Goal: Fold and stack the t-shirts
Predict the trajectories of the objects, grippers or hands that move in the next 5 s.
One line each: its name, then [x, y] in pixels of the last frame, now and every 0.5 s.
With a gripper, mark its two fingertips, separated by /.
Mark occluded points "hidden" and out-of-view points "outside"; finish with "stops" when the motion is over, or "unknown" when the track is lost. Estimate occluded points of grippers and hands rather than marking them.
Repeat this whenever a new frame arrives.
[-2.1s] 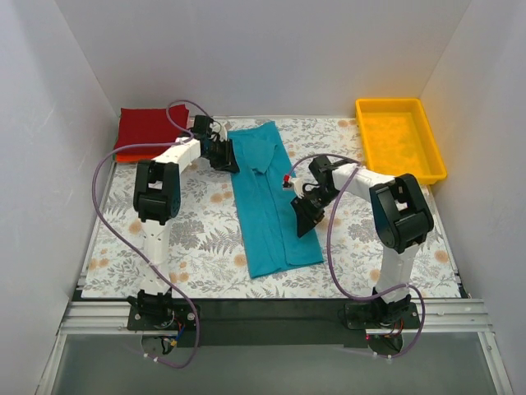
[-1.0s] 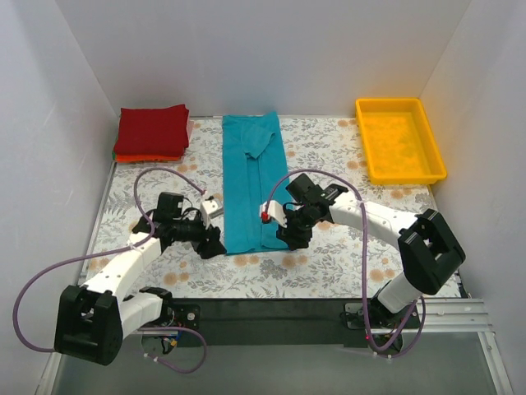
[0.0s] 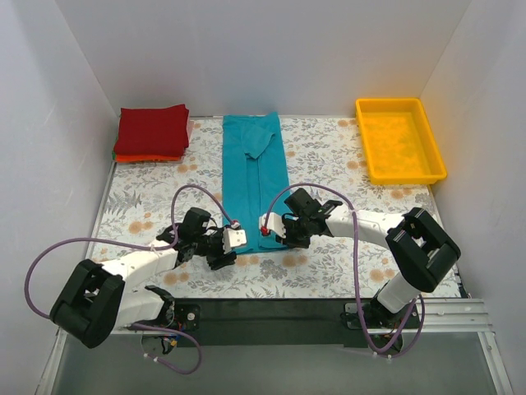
teal t-shirt: [257, 184] [257, 185] [258, 190] [258, 179] [257, 173] [256, 170] [256, 170] [256, 168] [257, 168] [259, 190] [262, 233]
robot's left gripper: [232, 260]/[238, 267] [235, 259]/[235, 259] [236, 261]/[236, 261] [235, 204]/[235, 204] [235, 173]/[236, 174] [222, 179]/[230, 182] [227, 214]/[235, 219] [231, 216]/[234, 218] [233, 202]/[233, 202] [235, 257]/[235, 257] [232, 250]/[232, 250]
robot's right gripper: [289, 247]/[289, 245] [294, 247]/[294, 247] [297, 248]/[297, 248] [291, 202]/[291, 202] [287, 172]/[288, 166] [297, 178]/[300, 167] [285, 217]/[285, 205] [285, 208]/[285, 207] [290, 193]/[290, 193] [299, 241]/[299, 241] [290, 228]/[290, 228]

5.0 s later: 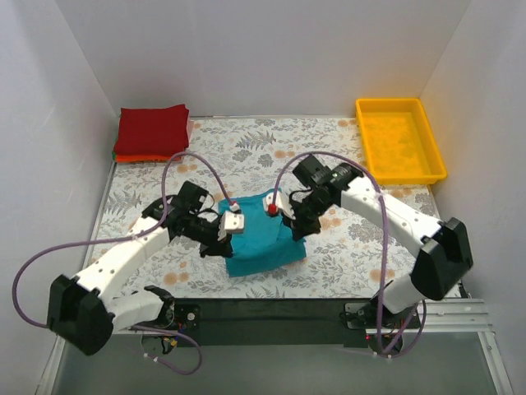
teal t-shirt: [262, 234] [252, 214] [257, 231] [261, 250] [261, 251] [261, 252] [265, 251] stops
robot's left gripper: [233, 263]/[233, 263] [223, 216]/[223, 216] [228, 247]/[228, 247] [244, 233]/[249, 238] [255, 242]/[260, 247] [260, 251]/[260, 251] [271, 232]/[271, 232] [267, 237]/[267, 237] [268, 237]/[268, 237] [268, 224]/[268, 224] [263, 232]/[263, 232]
robot's right gripper: [294, 239]/[294, 239] [275, 205]/[275, 205] [289, 240]/[288, 236] [276, 217]/[277, 214] [261, 226]/[262, 225] [260, 233]/[260, 233] [259, 239]/[260, 239] [260, 226]/[261, 225] [263, 238]/[264, 237] [264, 241]/[265, 241] [264, 224]/[266, 220]

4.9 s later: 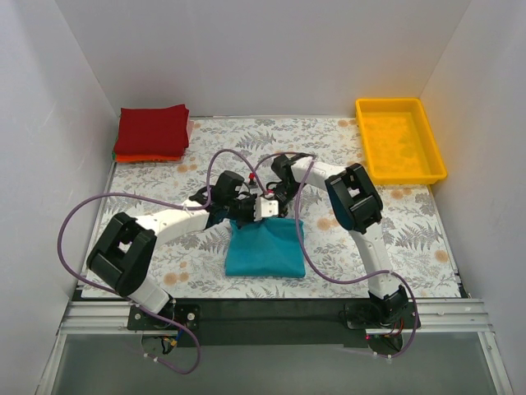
teal t-shirt: [265, 248] [267, 244] [266, 241] [266, 239] [266, 239] [266, 239] [266, 238] [265, 233] [262, 218] [261, 213] [260, 214]
robot's left gripper: [265, 228]/[265, 228] [264, 232]/[264, 232] [262, 218]/[264, 221] [236, 194]/[242, 194] [228, 213]/[235, 207] [232, 215]/[236, 209] [236, 209]/[236, 209] [233, 203]/[233, 203] [229, 192]/[229, 192] [222, 179]/[230, 163] [251, 231]/[259, 208]
robot's right gripper: [265, 235]/[265, 233] [268, 208]/[271, 203] [296, 193]/[301, 187] [296, 206]/[302, 201] [295, 210]/[300, 206] [294, 213]/[297, 211] [296, 212]/[296, 212] [298, 204]/[298, 204] [296, 195]/[296, 195] [289, 169]/[302, 161] [267, 232]/[274, 235]

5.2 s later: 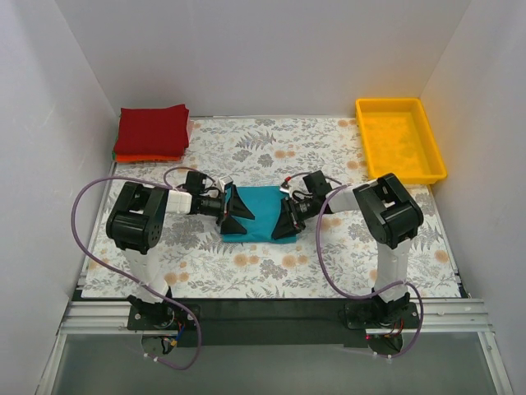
teal t-shirt: [259, 214] [246, 213] [246, 214] [248, 213] [251, 212] [255, 209] [259, 206] [261, 203] stops
robot's left gripper: [248, 232]/[255, 208] [234, 223]/[239, 201] [238, 225]/[240, 209] [233, 235]/[236, 219] [234, 192]/[237, 180] [235, 190]/[236, 175] [187, 159]/[192, 138] [177, 187]/[183, 162] [179, 198]/[184, 172] [183, 203]/[187, 177] [206, 213]/[207, 187]
robot's right gripper: [272, 236]/[275, 237] [283, 224]/[283, 224] [240, 236]/[240, 236] [257, 242]/[257, 242] [266, 177]/[266, 177] [278, 186]/[278, 186] [276, 161]/[284, 157] [236, 227]/[240, 216] [230, 229]/[233, 220] [230, 230]/[230, 229] [232, 220]/[232, 220]

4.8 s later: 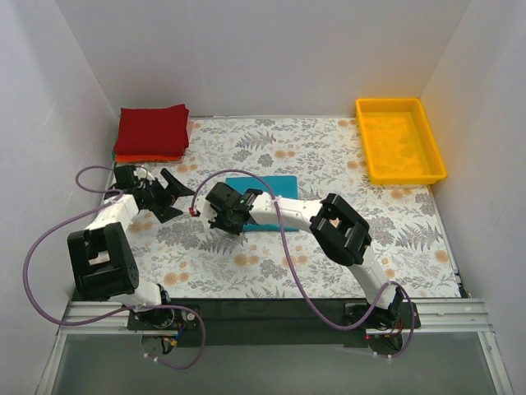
teal t-shirt: [261, 203] [262, 202] [259, 203] [256, 204] [252, 200] [233, 178] [191, 131] [188, 119] [185, 114] [181, 110] [176, 104]
robot's left gripper: [191, 209]/[192, 184] [217, 214]/[219, 188] [233, 205]/[233, 185] [237, 196]/[236, 182] [239, 191]/[239, 190] [224, 165]/[224, 165] [198, 109]/[198, 109] [193, 100]/[194, 100] [187, 99]/[188, 99] [186, 93]/[186, 92] [178, 89]/[178, 89]
robot's right gripper: [231, 228]/[231, 228] [229, 213]/[229, 213] [224, 209]/[224, 209] [222, 209]/[222, 209] [222, 210]/[223, 209] [254, 185]/[271, 165] [275, 195]/[291, 177] [274, 196]/[290, 178] stops

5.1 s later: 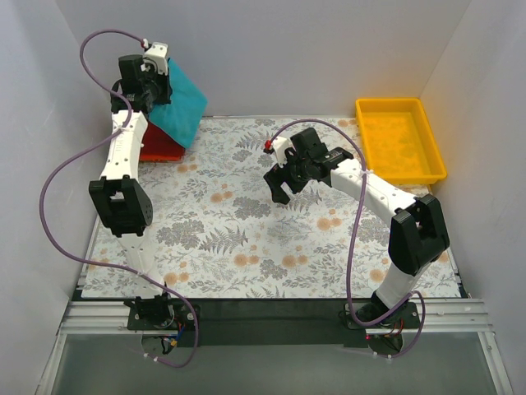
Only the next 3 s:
teal t-shirt: [176, 104] [164, 110] [157, 120] [149, 125] stops
robot's left gripper: [178, 89]/[178, 89] [166, 97]/[166, 97] [152, 105]/[153, 105] [105, 113]/[122, 103] [123, 129]/[137, 115] [185, 157]/[201, 142] [188, 201]/[205, 184]
robot's right gripper: [273, 198]/[289, 180] [273, 201]/[289, 184] [273, 202]/[289, 185] [273, 202]/[289, 185] [283, 196]/[299, 182] [329, 181]/[351, 171] [338, 211]/[360, 201]

